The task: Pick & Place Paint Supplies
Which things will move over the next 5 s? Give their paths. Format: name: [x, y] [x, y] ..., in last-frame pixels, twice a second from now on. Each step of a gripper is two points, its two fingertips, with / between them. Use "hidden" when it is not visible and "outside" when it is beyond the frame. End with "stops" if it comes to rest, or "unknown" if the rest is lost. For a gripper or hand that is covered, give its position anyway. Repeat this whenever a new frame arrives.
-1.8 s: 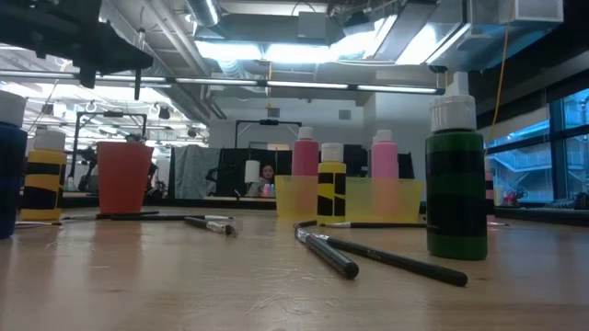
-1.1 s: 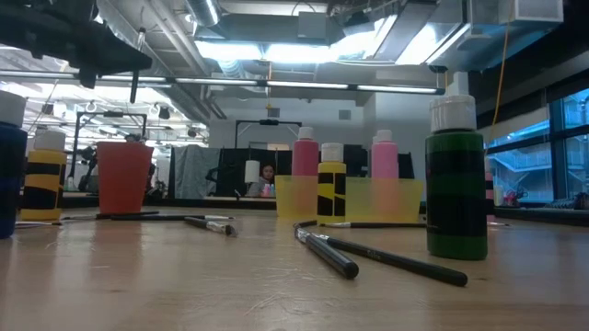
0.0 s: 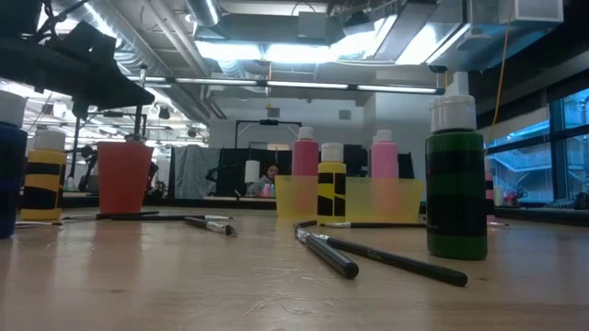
robot's left gripper: [153, 101]/[153, 100] [148, 112]/[149, 112] [146, 113]/[150, 112] [149, 84]/[157, 77] [144, 18]/[138, 7] [70, 58]/[43, 36] [81, 74]/[49, 50] [66, 92]/[32, 67] [60, 131]/[26, 113] [66, 134]/[32, 117] [68, 141]/[31, 126]

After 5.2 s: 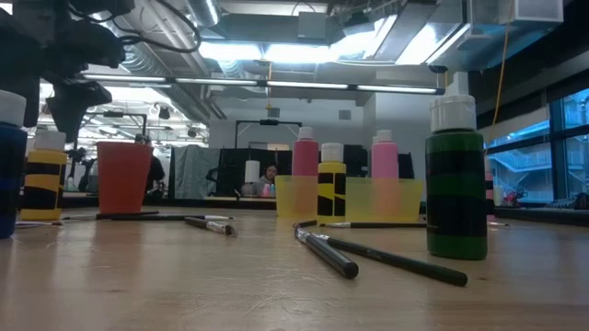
yellow paint bottle: [44, 177] [44, 177] [44, 177] [44, 177] [45, 177] [47, 177] [66, 157] [97, 126] [128, 94] [173, 94] [228, 116]
robot's left gripper: [67, 143]/[30, 129] [65, 148]/[27, 135] [66, 149]/[28, 136] [65, 155]/[28, 143] [64, 155]/[30, 145] [60, 153]/[35, 146] [56, 152]/[40, 147] [51, 133]/[36, 127] [95, 76]/[81, 69] [193, 77]/[186, 75] [251, 89]/[245, 86]

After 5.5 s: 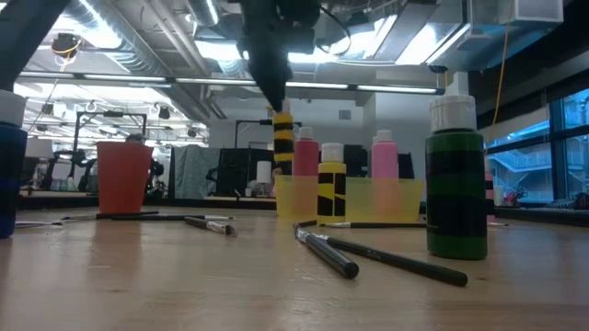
yellow paint bottle: [283, 138] [289, 150] [293, 160] [290, 171] [296, 171] [296, 171] [294, 179] [291, 187] stops
robot's left gripper: [280, 115]/[277, 113] [289, 129]/[287, 128] [289, 138]/[288, 136] [286, 154]/[285, 153] [293, 154]/[292, 152] [293, 154]/[292, 152] [287, 171]/[288, 169] [286, 173]/[287, 172] [285, 174]/[287, 172] [285, 172]/[287, 170] [280, 146]/[283, 143]

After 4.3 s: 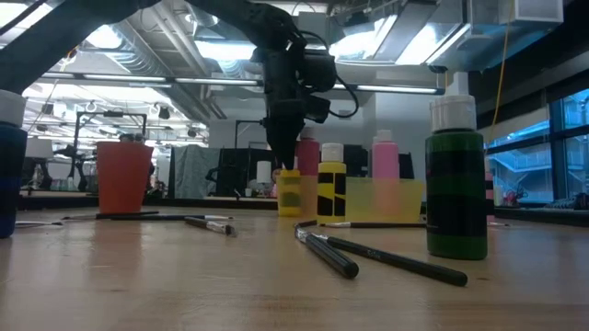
robot's left gripper: [285, 174]/[287, 172] [286, 161]/[288, 158] [251, 112]/[252, 105] [209, 30]/[207, 19] outside outside outside stops
robot's right gripper: outside outside outside outside outside outside [268, 62]/[310, 88] [261, 138]/[301, 150] [258, 179]/[299, 187] [262, 181]/[305, 187] [260, 180]/[305, 187]

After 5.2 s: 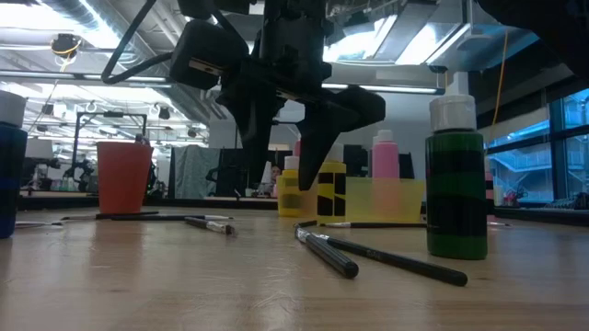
thick black paintbrush: [326, 252] [326, 252] [326, 252] [335, 251] [336, 251] [362, 246] [359, 232] [359, 228] [364, 237] [373, 239] [375, 235]
slim black paintbrush: [390, 258] [390, 258] [390, 258] [393, 258] [393, 258] [419, 253] [425, 254] [429, 255] [431, 255] stops
robot's right gripper: [259, 179]/[304, 187] [267, 186]/[309, 190] [264, 212]/[306, 214] [258, 230]/[299, 230] [266, 229]/[296, 230] [285, 229]/[290, 229] [284, 228]/[284, 228] [284, 230]/[285, 230] [283, 233]/[293, 233] [287, 236]/[295, 236] [292, 242]/[292, 242]

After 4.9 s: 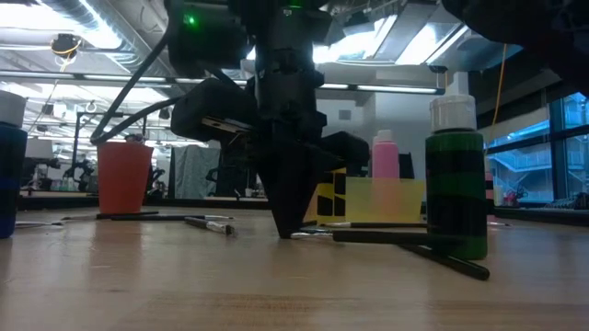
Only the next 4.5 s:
thick black paintbrush: [377, 237] [364, 225] [347, 185] [329, 145] hidden hidden hidden hidden hidden hidden
robot's right gripper: [292, 242]/[293, 242] [302, 225]/[302, 225] [302, 197]/[302, 197] [269, 155]/[269, 155] [181, 8]/[181, 8] outside outside outside outside outside

